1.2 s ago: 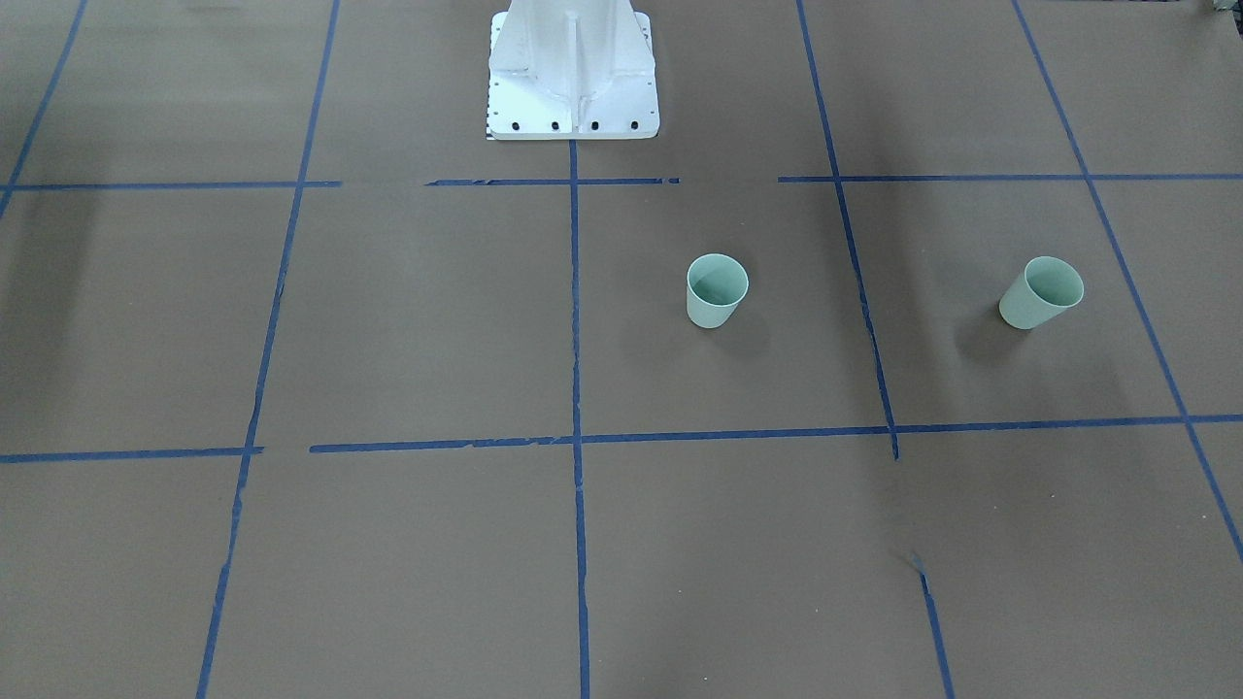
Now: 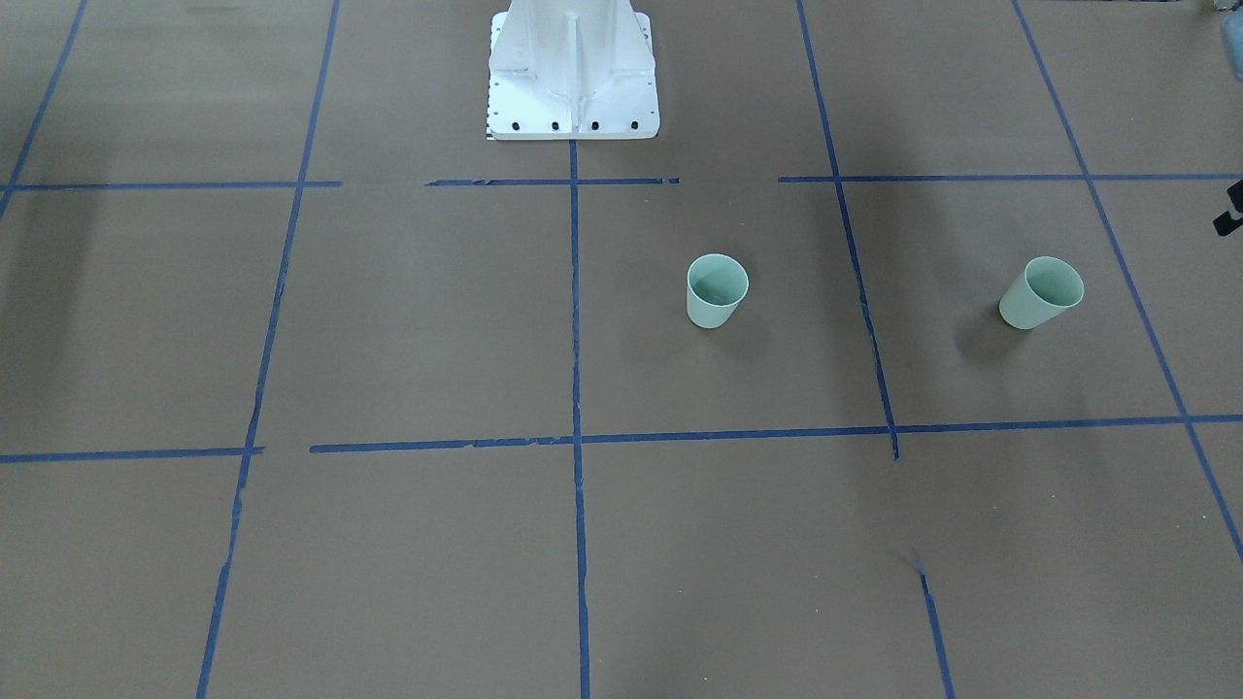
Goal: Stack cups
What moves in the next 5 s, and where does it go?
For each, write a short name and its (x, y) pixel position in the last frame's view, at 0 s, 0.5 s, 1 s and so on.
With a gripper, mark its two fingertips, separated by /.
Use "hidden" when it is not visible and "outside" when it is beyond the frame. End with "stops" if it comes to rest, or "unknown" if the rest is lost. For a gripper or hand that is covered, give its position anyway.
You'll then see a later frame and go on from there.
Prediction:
mint green cup: (1041, 293) (1041, 293) (1037, 292) (1026, 288) (1014, 284) (974, 286) (865, 293) (767, 269) (735, 257) (719, 278) (717, 281)
robot's left gripper: outside/(1216, 230) (1173, 275)/(1110, 278) (1121, 287)/(1063, 293) (1093, 293)/(1067, 296) (1067, 285)/(1066, 285) (1022, 279)/(1021, 279) (888, 277)/(886, 277) (794, 251)/(792, 252) (764, 238)/(762, 239) (763, 230)/(746, 241) (788, 215)/(731, 241)

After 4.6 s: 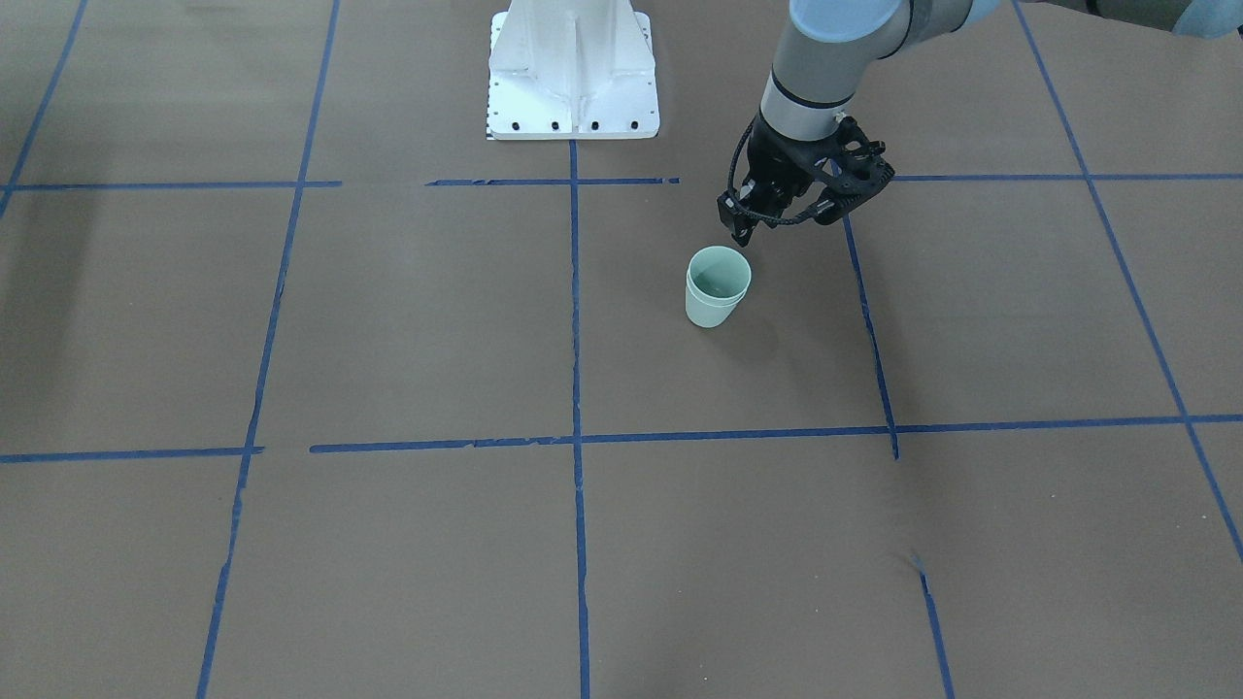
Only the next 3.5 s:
robot's left gripper: (766, 227)/(741, 242) (799, 218)/(741, 242) (981, 247)/(912, 256) (1216, 229)/(1138, 223) outside/(1216, 186) outside/(1225, 190) stops

